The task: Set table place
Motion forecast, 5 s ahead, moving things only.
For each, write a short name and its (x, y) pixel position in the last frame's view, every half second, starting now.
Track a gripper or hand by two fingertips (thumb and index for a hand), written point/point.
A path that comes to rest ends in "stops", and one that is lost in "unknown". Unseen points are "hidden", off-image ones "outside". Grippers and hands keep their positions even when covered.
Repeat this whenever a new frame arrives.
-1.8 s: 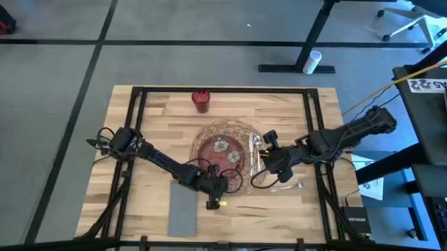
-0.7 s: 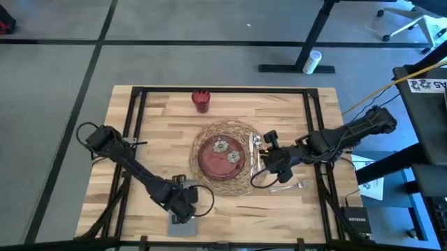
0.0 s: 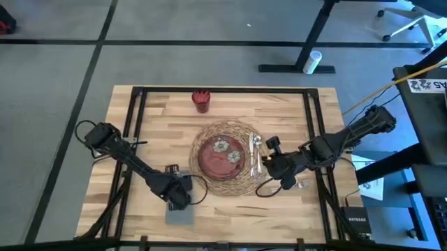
gray folded napkin: (180, 197) (181, 182) (177, 173) (176, 166) (178, 162) stops
left gripper: (180, 195)/(180, 192) (180, 182)/(180, 178) (175, 174)/(175, 170) (173, 167)/(173, 164) (175, 163)/(175, 160) (175, 165)/(174, 162) (174, 171)/(172, 168) (173, 175)/(171, 171) stops
right gripper: (270, 166)/(273, 174) (275, 171)/(279, 179) (277, 173)/(281, 182) (278, 174)/(282, 183) (278, 174)/(282, 183) (280, 176)/(285, 186) (284, 180)/(289, 191) (286, 182)/(290, 192) (288, 182)/(291, 190) (290, 184)/(291, 186) (285, 181)/(286, 184)

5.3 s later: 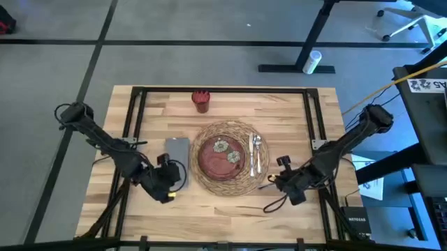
silver fork: (277, 181) (254, 166) (223, 155) (197, 158) (185, 161) (178, 163) (172, 169) stops
left gripper: (173, 181)/(172, 177) (182, 186)/(182, 184) (178, 185)/(177, 184) (175, 180)/(175, 178) (175, 180)/(175, 178) (175, 180)/(175, 178) (176, 179)/(176, 177) (175, 178)/(175, 176) (171, 181)/(171, 179) stops
right gripper: (279, 179)/(280, 182) (256, 163)/(258, 166) (223, 151)/(226, 153) (197, 154)/(199, 155) (185, 157)/(188, 158) (177, 159)/(180, 160) (171, 159)/(179, 160) (180, 153)/(187, 155) (196, 142)/(204, 146) (208, 130)/(217, 135) (205, 115)/(212, 121)

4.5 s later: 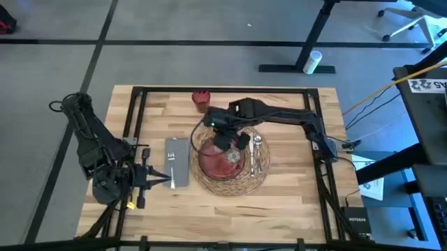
red cup: (201, 101) (201, 101) (201, 101) (202, 101) (215, 97) (231, 93) (224, 102) (219, 115) (226, 118) (213, 127) (218, 125)
right gripper: (208, 130)/(217, 135) (205, 115)/(212, 121) (201, 100)/(207, 107) (205, 100)/(208, 104) (217, 96)/(221, 100) (232, 91)/(236, 94) (227, 98)/(231, 101) (223, 109)/(227, 113) (230, 114)/(233, 118) (221, 124)/(225, 128) (227, 125)/(229, 130)
human hand: outside outside (217, 246)/(219, 238) (221, 245)/(223, 238) (234, 249)/(235, 242) outside outside outside outside outside outside

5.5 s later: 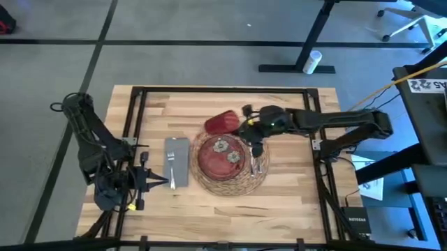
red cup: (222, 123) (252, 114) (267, 116) (267, 120) (265, 119) stops
left gripper: (168, 182)/(168, 180) (171, 178)/(171, 176) (172, 177)/(172, 175) (172, 177)/(172, 175) (172, 177)/(172, 175) (172, 177)/(172, 175) (171, 174)/(170, 170) (169, 167)/(167, 161) (168, 162)/(168, 156) (168, 159)/(173, 155) (168, 156)/(177, 154)
right gripper: (232, 127)/(233, 131) (258, 116)/(260, 121) (271, 116)/(273, 121) (270, 119)/(273, 123) (268, 119)/(271, 124) (266, 116)/(271, 124) (265, 115)/(271, 123) (263, 118)/(269, 126) (261, 121)/(267, 130) stops

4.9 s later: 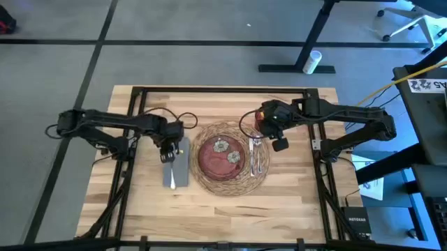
silver fork: (172, 171) (172, 170) (172, 169) (176, 162) (177, 165) (178, 168) (179, 171) (180, 172) (180, 172) (180, 171) (179, 168)
left gripper: (168, 156)/(177, 153) (170, 157)/(174, 155) (171, 156)/(174, 155) (174, 150)/(177, 149) (175, 153)/(177, 152) (174, 155)/(180, 154) (174, 156)/(182, 155) (172, 163)/(182, 163) (175, 176)/(181, 174) (178, 175)/(182, 174) (178, 172)/(182, 170)

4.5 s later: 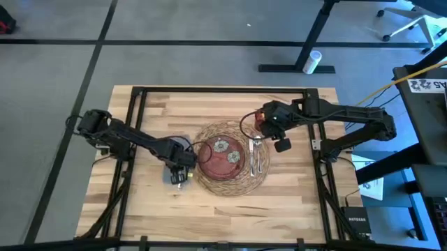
silver fork: (180, 171) (179, 168) (179, 166) (179, 166) (179, 166) (175, 166) (172, 165) (170, 163) stops
left gripper: (178, 175)/(182, 174) (178, 172)/(182, 170) (179, 168)/(182, 167) (180, 165)/(183, 164) (178, 164)/(182, 162) (175, 163)/(178, 162) (172, 162)/(175, 162) (172, 158)/(175, 159) (174, 152)/(177, 154) stops

